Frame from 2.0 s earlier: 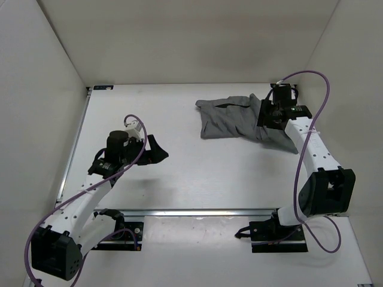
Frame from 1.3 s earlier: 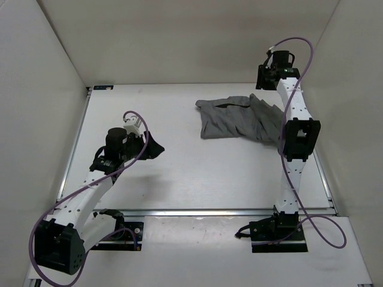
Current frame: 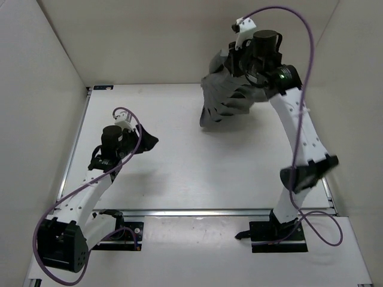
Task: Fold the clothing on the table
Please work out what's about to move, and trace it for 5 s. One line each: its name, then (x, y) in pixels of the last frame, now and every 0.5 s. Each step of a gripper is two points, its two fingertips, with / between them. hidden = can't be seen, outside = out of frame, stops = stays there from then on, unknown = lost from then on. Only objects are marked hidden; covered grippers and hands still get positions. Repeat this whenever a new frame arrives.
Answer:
grey pleated skirt: (229, 91) (225, 127) (226, 135) (229, 132) (228, 137) (228, 138) (228, 138) (228, 138) (230, 139) stops
robot's left gripper: (148, 139)/(158, 137) (145, 118)/(157, 116) (167, 145)/(176, 143) (181, 116)/(186, 115) (198, 121)/(199, 113) (204, 123)/(204, 114) (204, 116)/(203, 106) (209, 113)/(209, 113) (199, 116)/(199, 107) (213, 124)/(212, 113) (205, 115)/(205, 115)
robot's right gripper: (227, 64)/(227, 64) (230, 75)/(230, 75) (223, 82)/(223, 82) (236, 81)/(236, 81) (232, 89)/(232, 89) (232, 90)/(232, 90) (230, 91)/(230, 91) (231, 91)/(231, 91) (234, 91)/(234, 91) stops

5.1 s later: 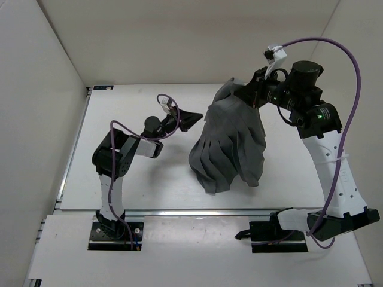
grey pleated skirt: (230, 141) (232, 146) (230, 145) (230, 145) (231, 145) (231, 145) (231, 145) (232, 144) (231, 147) (224, 146) (213, 141)
robot's left gripper: (202, 114)/(202, 114) (195, 113)/(194, 108) (205, 121)/(205, 111) (207, 125)/(206, 114) (212, 122)/(209, 110) (214, 123)/(213, 113) (219, 115)/(216, 105) (211, 114)/(211, 114) (202, 108)/(200, 113) (214, 113)/(216, 122) (207, 113)/(207, 113)
robot's right gripper: (235, 93)/(235, 93) (235, 99)/(235, 99) (234, 100)/(234, 100) (234, 100)/(234, 100) (234, 100)/(234, 100) (234, 99)/(234, 99) (234, 98)/(234, 98) (237, 96)/(237, 96) (232, 103)/(232, 103) (230, 105)/(230, 105) (226, 107)/(226, 107)

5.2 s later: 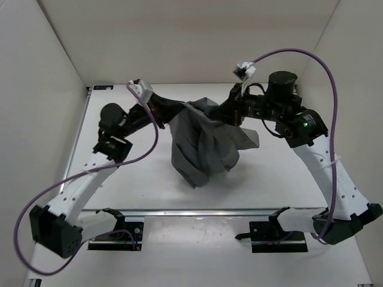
grey pleated skirt: (207, 138) (199, 144) (212, 156) (216, 160) (217, 162) (217, 163) stops
robot's left gripper: (189, 99)/(189, 99) (182, 98)/(182, 98) (170, 110)/(184, 111) (170, 118)/(184, 117) (183, 133)/(192, 132) (171, 148)/(180, 147) (180, 100)/(192, 99) (178, 118)/(191, 117) (186, 120)/(198, 120) (192, 121)/(193, 121) (193, 121)/(193, 121)
robot's right gripper: (210, 114)/(210, 114) (219, 104)/(219, 104) (222, 125)/(222, 125) (240, 131)/(250, 131) (245, 129)/(255, 130) (240, 143)/(247, 144) (243, 139)/(251, 140) (246, 126)/(254, 127) (251, 128)/(259, 130) (256, 128)/(264, 131) (256, 127)/(263, 130)

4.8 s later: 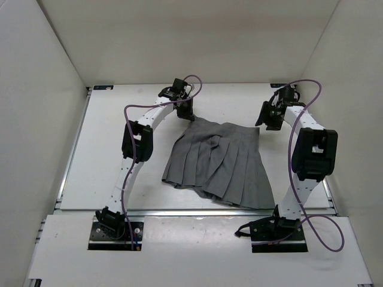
grey pleated skirt: (219, 164) (219, 164) (213, 137) (202, 106) (202, 95) (205, 85) (200, 128) (197, 156) (197, 154) (198, 143) (197, 135)
robot's left gripper: (193, 121)/(193, 121) (193, 120)/(194, 120) (181, 88)/(182, 88) (155, 66)/(156, 66) (157, 75)/(158, 75) (162, 62)/(163, 62) (165, 124)/(166, 125) (155, 154)/(156, 154) (154, 146)/(155, 145) (154, 131)/(155, 131) (151, 128)/(158, 125)
robot's right gripper: (257, 126)/(265, 129) (254, 129)/(254, 129) (255, 101)/(255, 101) (259, 84)/(259, 84) (248, 82)/(248, 82) (245, 59)/(245, 59) (232, 129)/(232, 129) (236, 162)/(236, 162) (233, 132)/(233, 132) (225, 112)/(225, 112) (222, 108)/(225, 107)

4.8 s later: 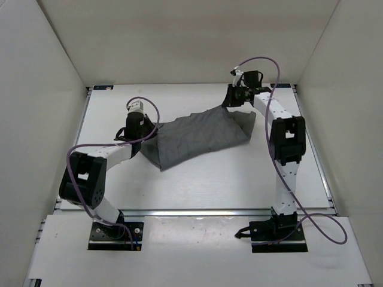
grey pleated skirt: (196, 136) (199, 133) (199, 133) (199, 133) (198, 133) (191, 136) (185, 139) (180, 142) (177, 141) (181, 138) (211, 127)
robot's left gripper: (154, 129)/(156, 128) (150, 122)/(158, 119) (148, 138)/(156, 134) (146, 151)/(154, 148) (147, 151)/(152, 148) (149, 151)/(152, 149) (149, 150)/(152, 149) (150, 150)/(153, 148) (149, 150)/(153, 148) (141, 147)/(147, 143) (140, 146)/(146, 142)
robot's right gripper: (223, 106)/(223, 106) (229, 107)/(236, 107) (252, 117)/(260, 118) (247, 120)/(252, 120) (245, 122)/(245, 122) (211, 110)/(211, 110) (167, 134)/(167, 134) (155, 147)/(155, 147) (155, 150)/(155, 150) (156, 153)/(156, 153) (191, 138)/(191, 138)

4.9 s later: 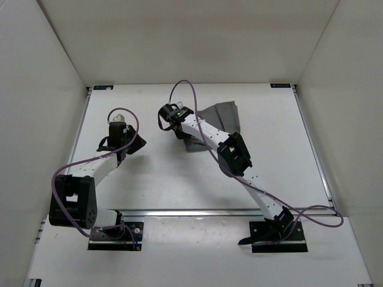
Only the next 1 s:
robot's left gripper: (140, 145)/(146, 141) (139, 149)/(154, 141) (146, 147)/(162, 140)
robot's right gripper: (188, 138)/(188, 138) (182, 136)/(191, 131) (221, 116)/(233, 114)

